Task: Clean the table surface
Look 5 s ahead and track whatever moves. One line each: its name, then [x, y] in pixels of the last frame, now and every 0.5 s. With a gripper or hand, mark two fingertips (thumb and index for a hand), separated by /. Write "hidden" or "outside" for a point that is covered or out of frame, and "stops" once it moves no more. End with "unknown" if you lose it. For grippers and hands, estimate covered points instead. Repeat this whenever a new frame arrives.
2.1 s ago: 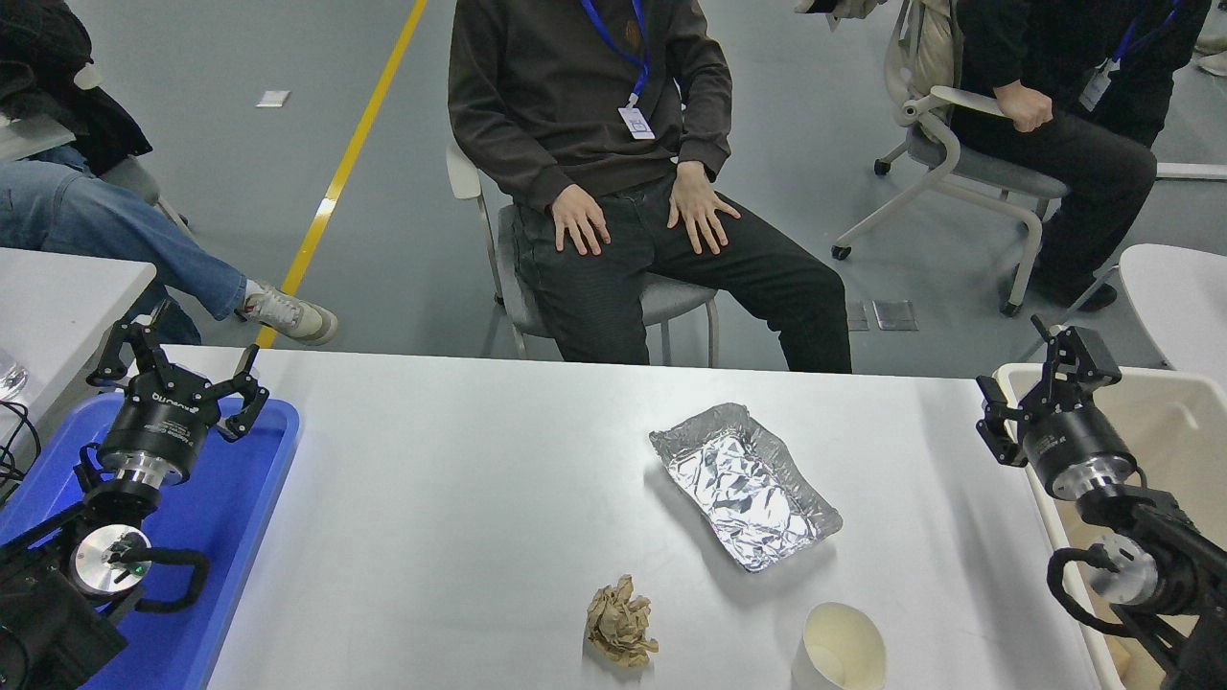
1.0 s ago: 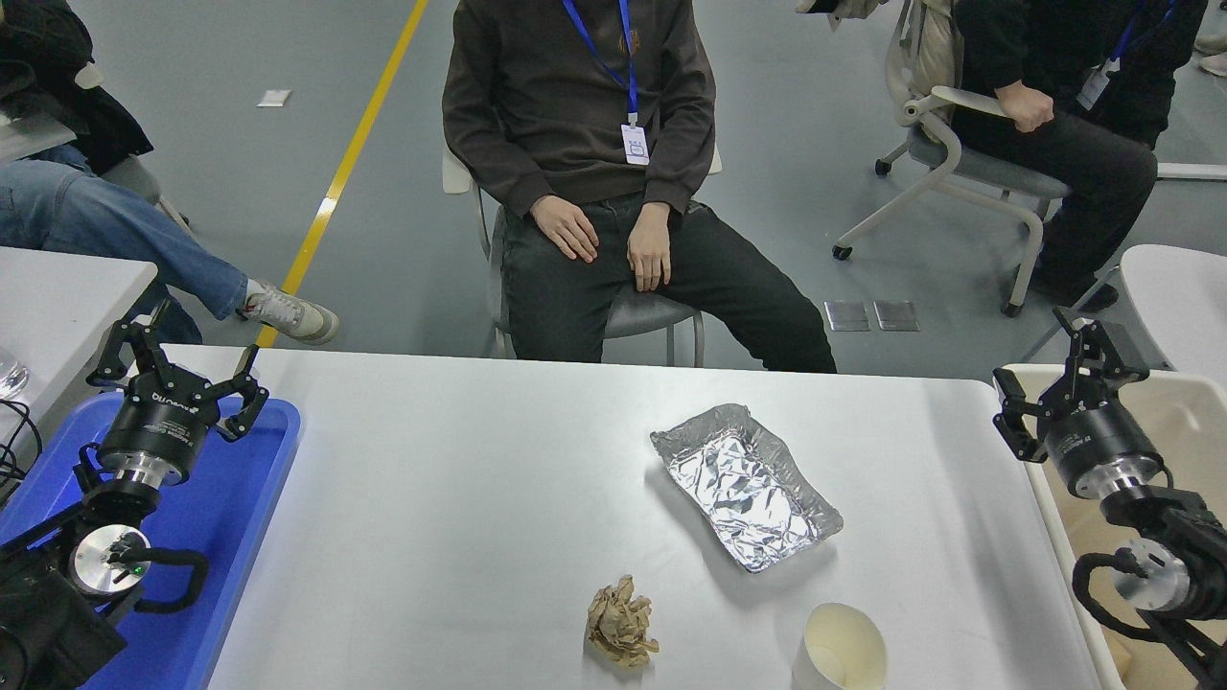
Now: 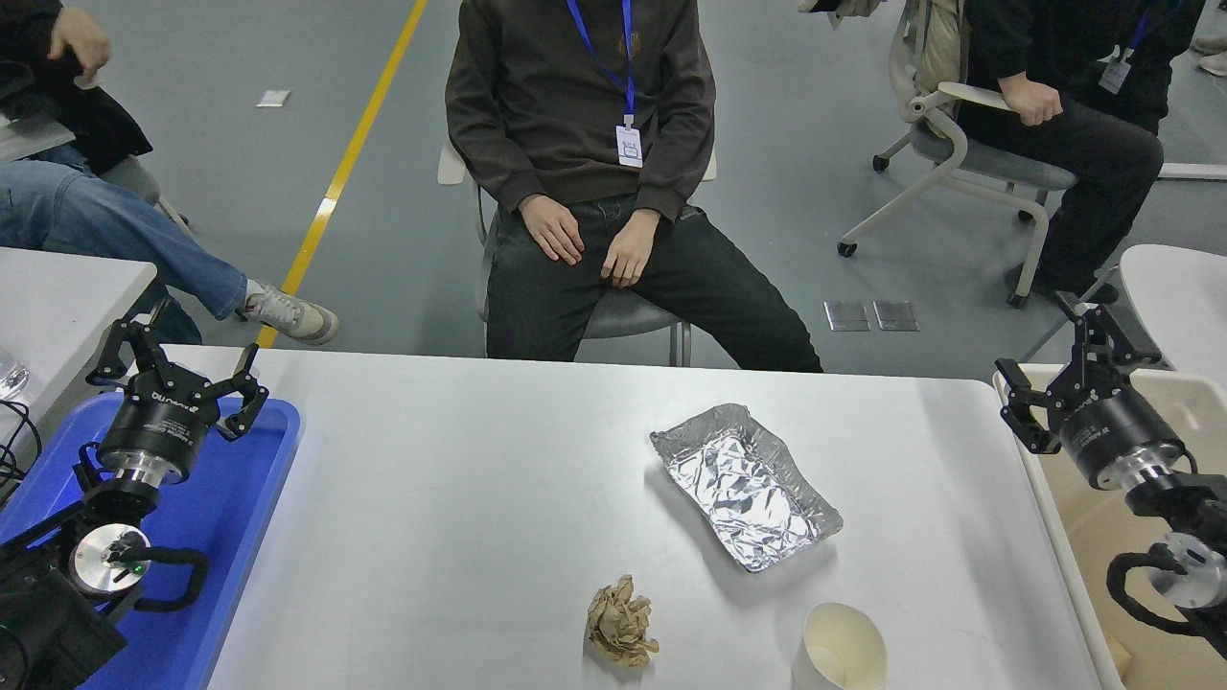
human hand on the left: [581, 247]/[577, 263] [581, 247]/[577, 263] [581, 247]/[577, 263] [581, 247]/[577, 263] [586, 242]/[581, 259] [604, 191]/[611, 229] [605, 204]/[614, 230] [568, 226]/[563, 242] [510, 217]/[499, 230] [502, 127]/[489, 138] [520, 77]/[525, 98]
human hand on the right: [604, 274]/[615, 286] [608, 279]/[619, 298] [602, 259]/[613, 267] [602, 274]/[613, 291] [610, 260]/[610, 280] [609, 190]/[617, 254] [608, 195]/[627, 256] [604, 191]/[612, 240] [642, 218]/[633, 246] [640, 226]/[628, 246] [622, 229]/[617, 249]
robot's right gripper: [1060, 292]/[1005, 353] [1051, 291]/[1001, 354] [1051, 280]/[1002, 345] [1052, 277]/[1002, 342] [1051, 265]/[1002, 332] [1036, 253]/[998, 323] [999, 250]/[995, 314] [899, 328]/[928, 370] [781, 408]/[829, 420] [744, 444]/[796, 435] [774, 532]/[824, 507]

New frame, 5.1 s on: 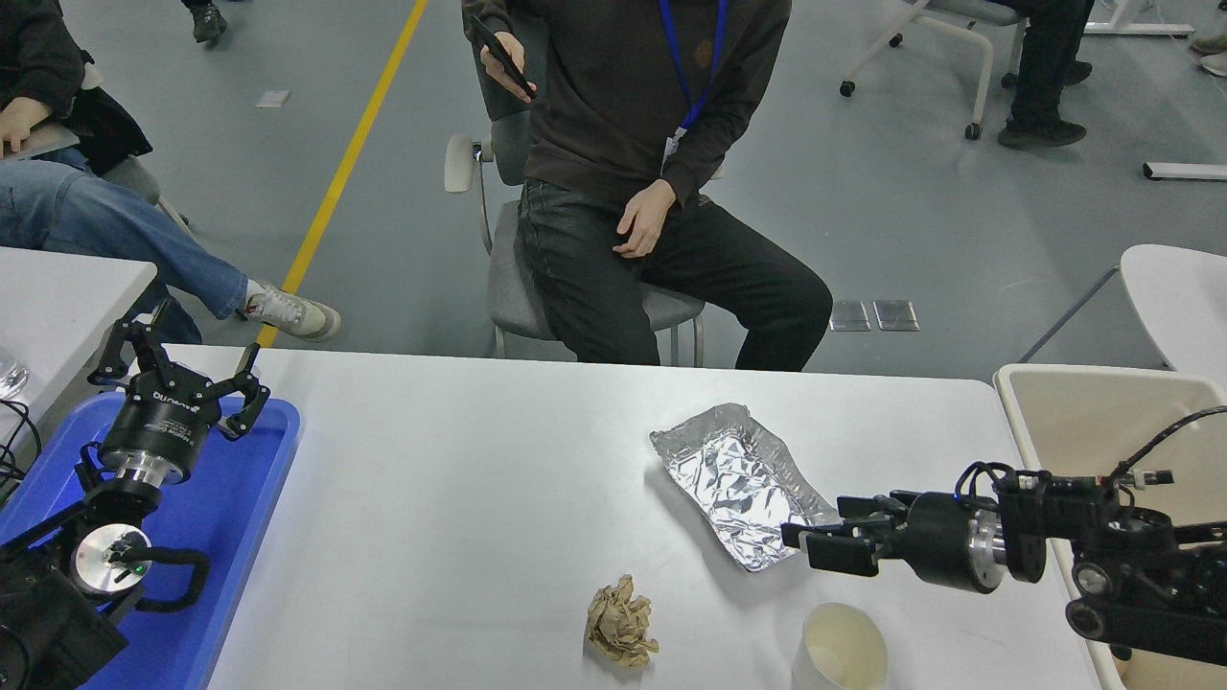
white paper cup: [840, 654] [840, 654] [840, 654] [840, 654] [844, 644] [872, 603] [938, 538] [1027, 475] [1143, 439] [1211, 477] [1220, 507]
human hand on the left: [523, 71]/[531, 94] [525, 67]/[541, 90] [530, 69]/[562, 92] [527, 159]/[521, 178] [525, 206]/[518, 222] [547, 213]/[547, 233] [583, 173]/[583, 199] [579, 159]/[575, 190] [573, 163]/[575, 190] stops
human hand on the right: [619, 230]/[615, 249] [617, 232]/[615, 251] [620, 232]/[617, 251] [634, 234]/[625, 253] [631, 232]/[622, 249] [610, 216]/[602, 239] [583, 187]/[578, 219] [570, 161]/[564, 194] [575, 169]/[567, 195] stops
robot's right gripper: [782, 549]/[832, 522] [817, 619]/[862, 579] [837, 653]/[878, 607] [838, 655]/[861, 627] [848, 643]/[848, 643] [874, 582]/[874, 582] [943, 513]/[943, 513] [1040, 460]/[1040, 460] [1171, 431]/[1171, 431] outside outside

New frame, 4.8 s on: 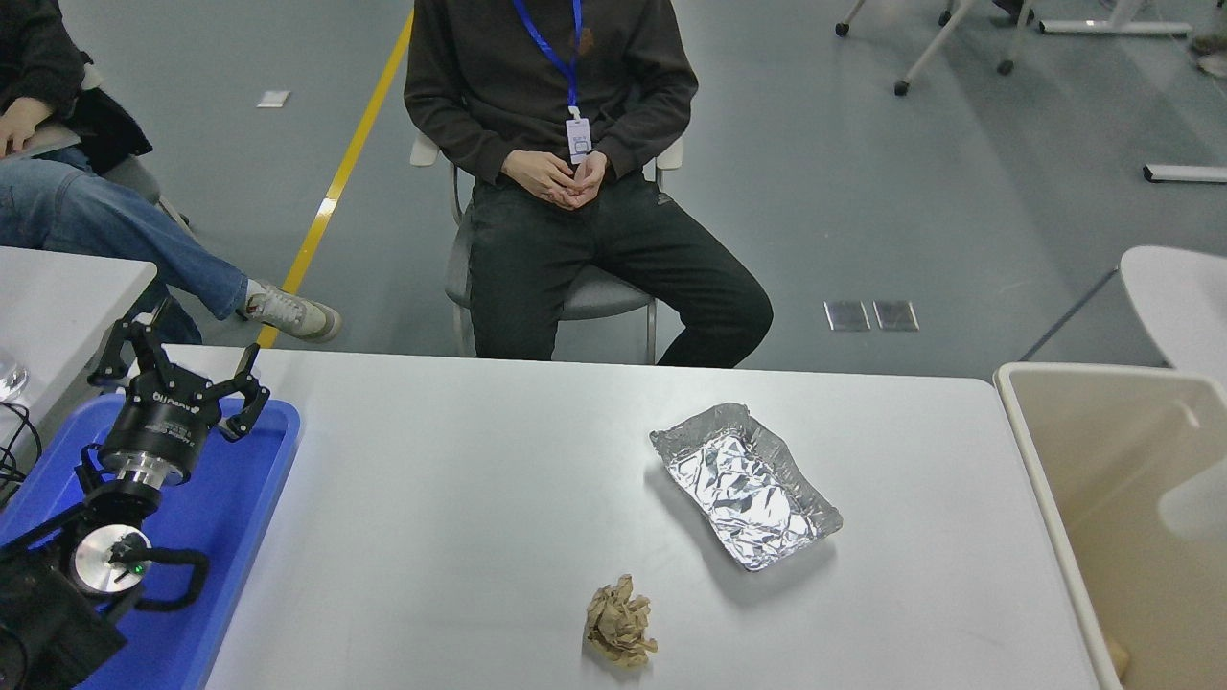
white paper cup: [1219, 496] [1221, 523] [1189, 521] [1181, 515] [1132, 546] hidden hidden hidden hidden hidden hidden
robot's right gripper: outside outside [1212, 518]/[1212, 518] outside [1203, 505]/outside [1210, 479]/outside outside outside outside/[1225, 394] [1105, 309]/[1059, 376] [1019, 318]/[960, 374]

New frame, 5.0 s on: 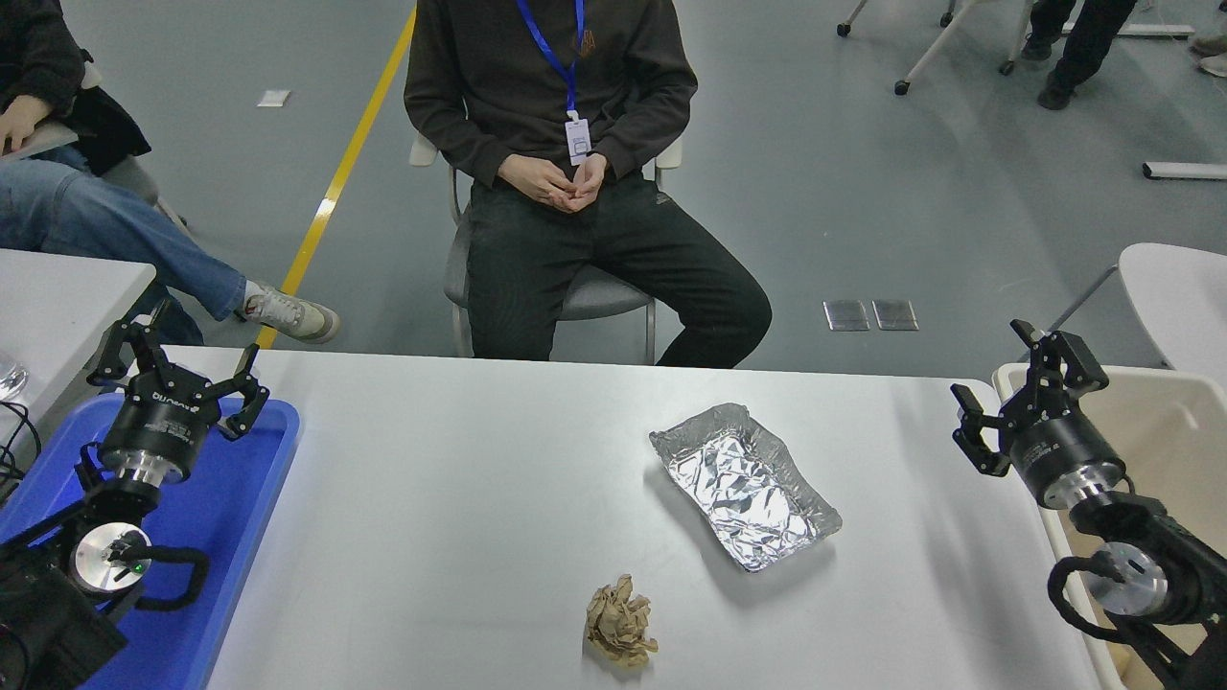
human hand on the left: [573, 182]/[573, 203] [573, 182]/[573, 203] [573, 182]/[573, 203] [573, 182]/[573, 203] [573, 182]/[573, 203] [573, 182]/[573, 203] [576, 181]/[577, 201] [585, 168]/[588, 188] [592, 148]/[597, 167] stops
human hand on the right: [577, 182]/[569, 203] [577, 182]/[569, 203] [577, 182]/[569, 203] [577, 182]/[569, 203] [577, 182]/[569, 203] [577, 182]/[569, 203] [580, 179]/[573, 200] [587, 164]/[583, 185] [590, 143]/[592, 163] stops
robot's right gripper: [1019, 318]/[960, 374] [1014, 314]/[949, 363] [978, 304]/[924, 360] [871, 318]/[872, 386] [819, 418]/[864, 465] [808, 441]/[872, 459] [751, 462]/[815, 448] [742, 482]/[803, 455] [766, 503]/[819, 477] [788, 504]/[808, 495] [796, 498]/[796, 498]

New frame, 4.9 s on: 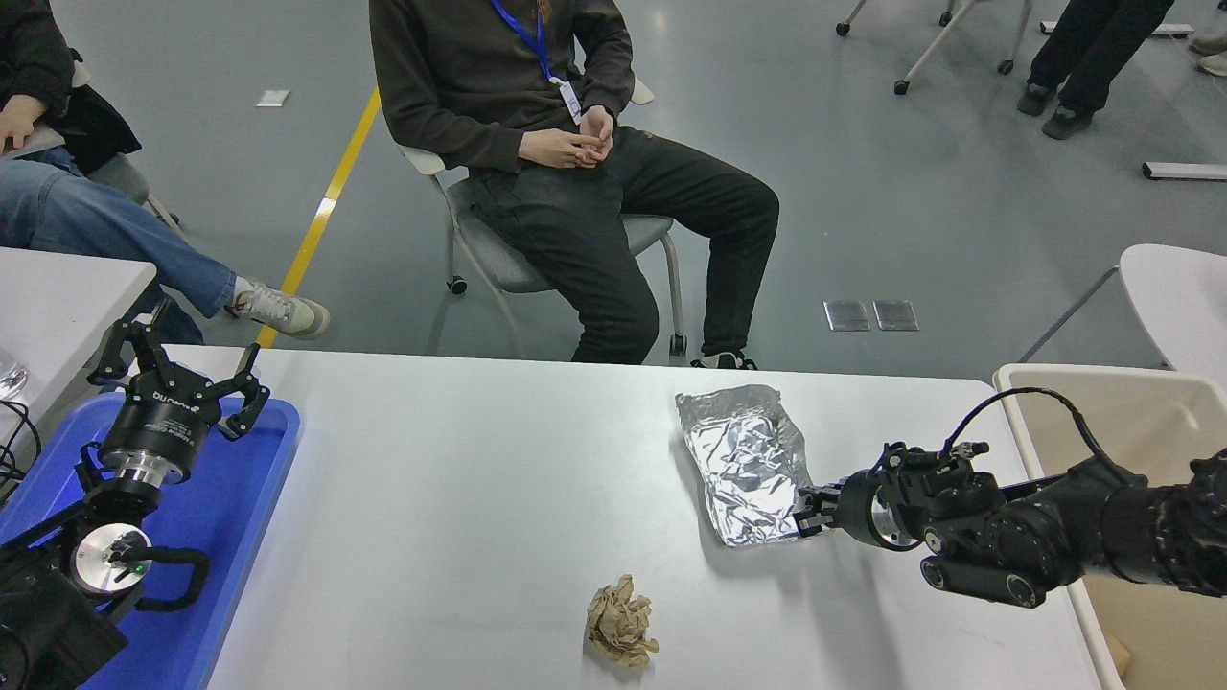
aluminum foil tray: [748, 466] [742, 462] [785, 436] [852, 418] [901, 401] [986, 391] [1081, 397] [1174, 443] [1193, 500] [1199, 492] [1203, 490]
human hand on the left: [594, 140]/[598, 157] [591, 159]/[594, 176] [587, 185]/[592, 203] [600, 195]/[604, 211] [593, 187]/[598, 204] [585, 178]/[586, 197] [580, 173]/[578, 194] [577, 182]/[577, 201] [604, 184]/[610, 207] [607, 213]/[603, 229] [604, 219]/[596, 233]
human hand on the right: [589, 134]/[596, 153] [591, 153]/[592, 174] [589, 178]/[587, 199] [600, 184]/[594, 207] [596, 180]/[592, 202] [578, 178]/[577, 198] [565, 170]/[565, 195] [560, 169]/[570, 201] [602, 182]/[608, 211] [612, 215]/[619, 234] [618, 225]/[625, 240]
robot's right gripper: [797, 500]/[797, 500] [795, 485]/[795, 485] [840, 462]/[840, 462] [911, 449]/[911, 449] [964, 432]/[964, 432] [1037, 429]/[1037, 429] [1166, 455]/[1166, 455] outside outside outside outside

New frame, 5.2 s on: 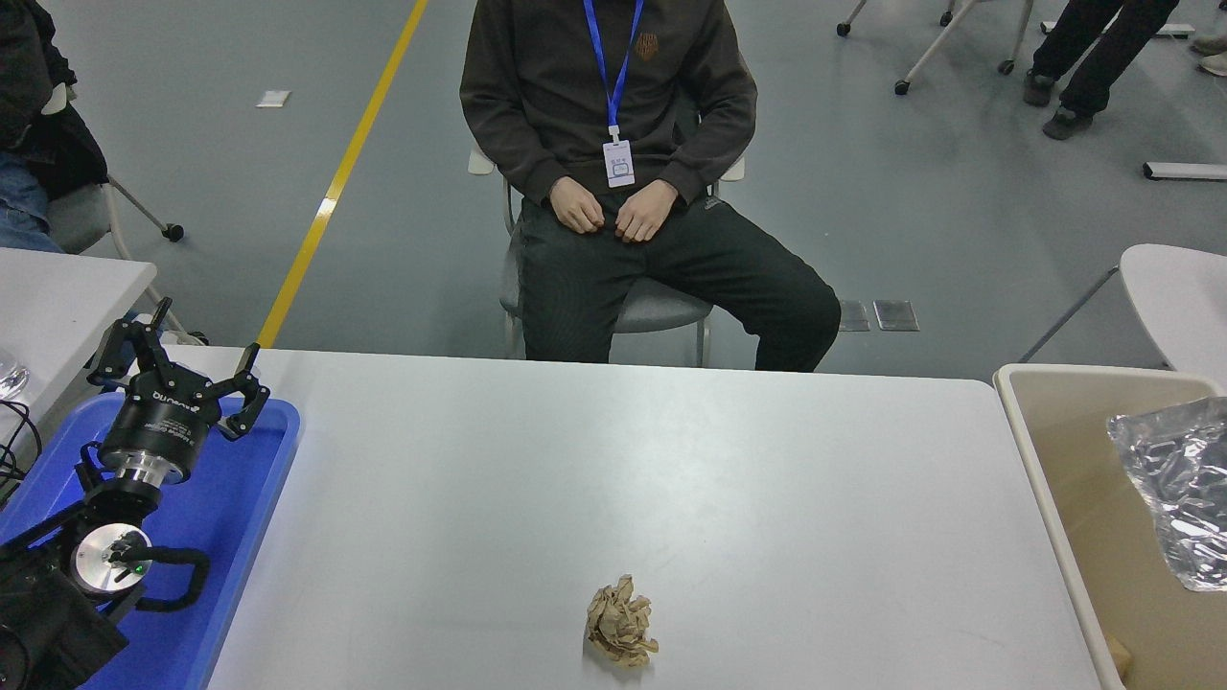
human hand on the right: [619, 222]/[627, 238] [614, 220]/[623, 238] [615, 223]/[624, 240] [669, 247]/[685, 268] [686, 222]/[729, 234] [680, 243]/[716, 265] [668, 246]/[690, 275] [661, 245]/[677, 274] [657, 245]/[672, 274] [659, 245]/[672, 276] [650, 229]/[667, 259]
robot's right gripper: outside outside outside outside outside outside outside [1152, 318]/[1067, 370] [1077, 316]/[997, 360] [1030, 325]/[953, 366] [1020, 327]/[951, 376]

